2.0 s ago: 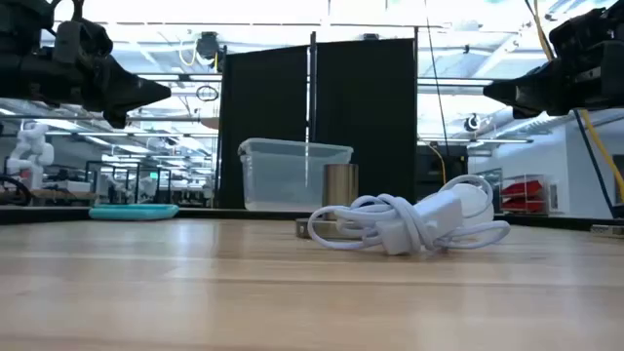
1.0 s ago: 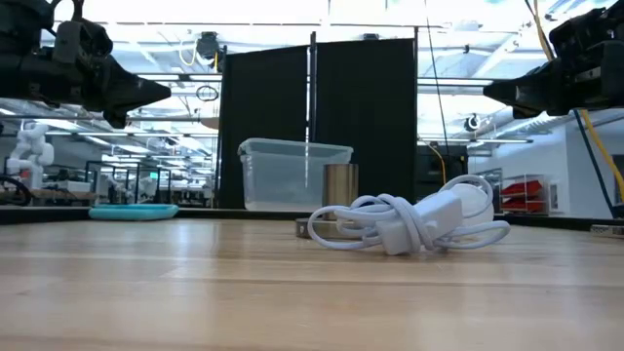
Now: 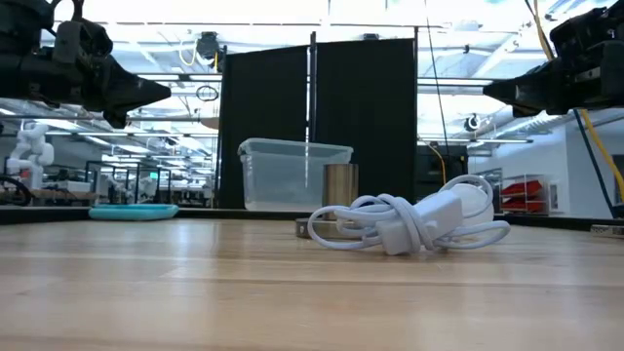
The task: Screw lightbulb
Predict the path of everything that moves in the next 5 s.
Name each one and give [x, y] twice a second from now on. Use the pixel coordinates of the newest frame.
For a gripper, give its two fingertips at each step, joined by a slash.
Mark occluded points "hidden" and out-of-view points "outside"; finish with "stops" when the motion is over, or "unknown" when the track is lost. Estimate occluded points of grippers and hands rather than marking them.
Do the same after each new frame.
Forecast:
robot's left gripper: [168, 94]/[168, 94] [168, 94]/[168, 94] [170, 89]/[170, 89] [171, 90]/[171, 90] [167, 82]/[167, 82] [160, 74]/[160, 74] stops
robot's right gripper: [483, 87]/[483, 87] [500, 1]/[500, 2] [430, 72]/[430, 72] [402, 69]/[402, 69] [386, 27]/[386, 27] [351, 26]/[351, 26] [416, 62]/[416, 62] [480, 111]/[484, 112] [456, 159]/[502, 156] [439, 198]/[482, 182] [432, 213]/[469, 191]

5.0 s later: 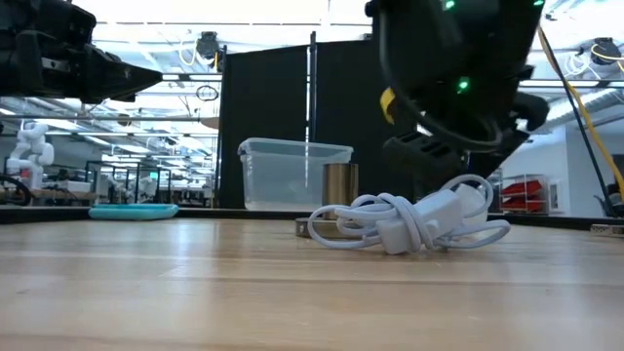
white light bulb: [452, 208] [427, 208] [423, 207] [418, 206] [401, 160] [380, 103] [372, 101] [371, 101] [371, 101] [372, 113] [372, 115]
robot's left gripper: [159, 78]/[159, 78] [159, 78]/[159, 78] [159, 78]/[159, 78] [160, 78]/[159, 78] [160, 77]/[160, 77] [167, 93]/[167, 93] [182, 112]/[182, 112] [202, 113]/[202, 113] [244, 100]/[244, 100] [282, 94]/[282, 94] [315, 105]/[315, 105]
robot's right gripper: [432, 213]/[469, 191] [397, 225]/[428, 205] [394, 229]/[424, 210] [403, 230]/[423, 214] [412, 150]/[416, 139] [373, 97]/[373, 98] [372, 106]/[368, 113] [372, 104]/[367, 116] [373, 104]/[368, 116] [373, 116]/[368, 128] [373, 118]/[368, 129]

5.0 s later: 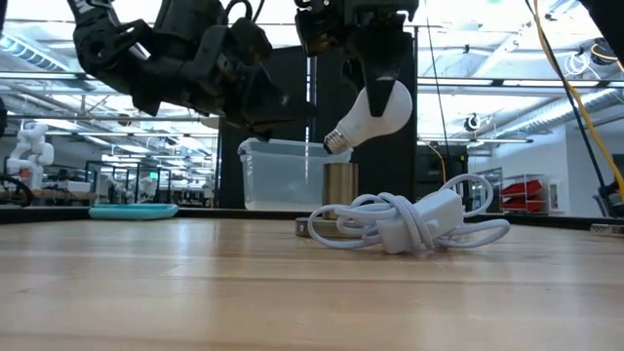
white light bulb: [372, 115] [368, 116] [370, 115] [365, 118] [359, 119] [353, 119] [347, 118] [343, 124] [337, 127] [333, 127] [331, 127]
robot's left gripper: [315, 105]/[315, 105] [320, 118]/[320, 118] [324, 123]/[324, 123] [323, 131]/[323, 131] [321, 136]/[321, 136] [321, 137]/[321, 137] [321, 141]/[321, 141] [321, 144]/[321, 144] [318, 149]/[318, 149] [316, 152]/[316, 152] [306, 145]/[305, 143]
robot's right gripper: [373, 118]/[368, 129] [366, 117]/[361, 129] [367, 118]/[363, 129] [358, 119]/[355, 129] [346, 118]/[345, 128] [342, 117]/[341, 128] [325, 113]/[327, 125] [321, 119]/[326, 130] [317, 127]/[322, 137] [304, 124]/[313, 137] [306, 127]/[316, 139]

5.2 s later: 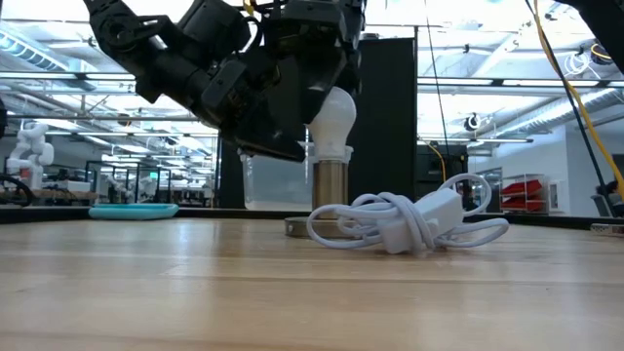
white light bulb: [331, 127] [318, 128] [316, 127] [317, 127] [321, 124] [325, 122] [329, 126] [338, 123] [346, 121] [352, 121] [352, 121]
robot's right gripper: [300, 125]/[313, 138] [302, 126]/[316, 140] [309, 128]/[321, 139] [307, 126]/[325, 136] [307, 122]/[331, 129] [308, 126]/[340, 131] [307, 133]/[345, 138] [320, 133]/[361, 137] [322, 134]/[365, 138] [318, 140]/[362, 142] [312, 113]/[353, 120]

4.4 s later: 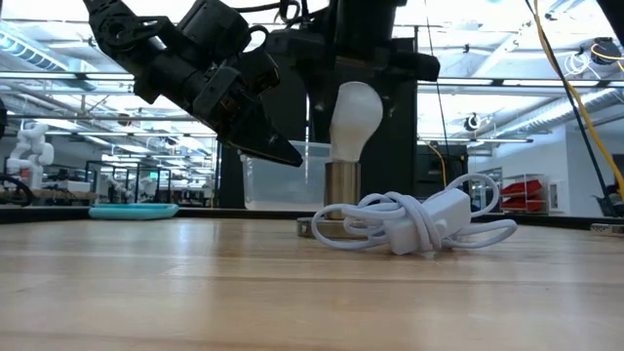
robot's left gripper: [300, 156]/[298, 151] [300, 156]/[298, 152] [300, 156]/[298, 152] [301, 155]/[299, 150] [282, 90]/[280, 83] [277, 33]/[277, 28] [294, 68]/[294, 68] [263, 84]/[263, 84] [263, 82]/[263, 82] [265, 89]/[264, 85] [307, 82]/[307, 80]
robot's right gripper: [320, 139]/[364, 142] [312, 122]/[354, 128] [316, 59]/[351, 67] [363, 21]/[390, 25] [450, 38]/[453, 39] [518, 121]/[518, 121] [488, 102]/[488, 102] [440, 102]/[440, 102] [456, 105]/[456, 105] [424, 109]/[423, 111] [404, 88]/[403, 88]

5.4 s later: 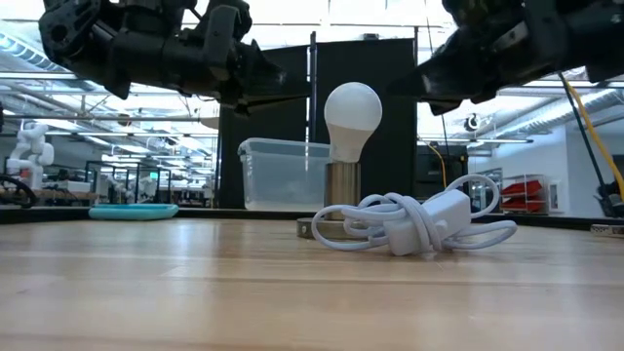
white light bulb: [351, 121] [358, 130] [366, 140] [373, 149] [459, 199] [486, 210] [490, 210] [483, 209] [470, 199] [431, 153] [392, 97]
robot's left gripper: [310, 85]/[311, 83] [310, 88]/[311, 86] [310, 89]/[311, 87] [310, 89]/[311, 87] [310, 89]/[311, 86] [310, 92]/[310, 90] [309, 96]/[310, 94] [308, 100]/[309, 97] [308, 100]/[309, 97] [308, 104]/[309, 101] [308, 114]/[309, 110]
robot's right gripper: [384, 86]/[384, 86] [360, 93]/[360, 93] [355, 102]/[355, 102] [356, 107]/[356, 107] [381, 119]/[381, 119] [468, 136]/[460, 135] [512, 191]/[479, 184] [502, 224]/[469, 214] [496, 234]/[469, 227] [452, 181]/[428, 171] [394, 118]/[369, 96]

